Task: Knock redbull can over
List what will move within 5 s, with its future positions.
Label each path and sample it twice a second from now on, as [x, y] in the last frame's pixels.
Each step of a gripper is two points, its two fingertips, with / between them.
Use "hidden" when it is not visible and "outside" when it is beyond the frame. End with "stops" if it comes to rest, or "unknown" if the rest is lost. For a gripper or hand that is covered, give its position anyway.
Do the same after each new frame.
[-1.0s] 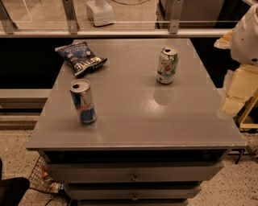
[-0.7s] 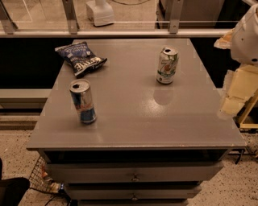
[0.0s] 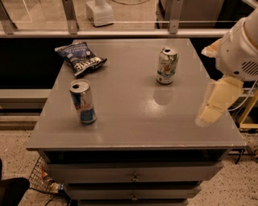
robot gripper: [199, 123]/[203, 52] [173, 128]/[188, 61] [153, 126]/[176, 65] [141, 123]/[165, 64] [134, 123]/[158, 61] [119, 122]/[146, 63] [105, 119]/[134, 64] [94, 120]/[122, 67] [84, 121]/[112, 70] [75, 117]/[98, 72] [73, 105]/[85, 78]

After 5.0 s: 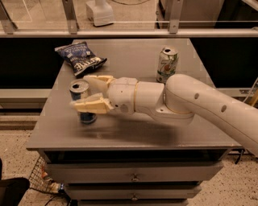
Red Bull can: [83, 101] [84, 99] [83, 99] [82, 97] [84, 93] [89, 93] [95, 99] [101, 106] [102, 110] stops
robot gripper: [73, 105]/[85, 78] [74, 99]/[82, 82] [73, 100]/[81, 82] [71, 100]/[78, 81] [71, 98]/[76, 79] [75, 99]/[79, 81] [81, 107]/[86, 89] [88, 115]/[93, 98] [90, 120]/[94, 103] [90, 120]/[95, 102] [90, 119]/[96, 97]

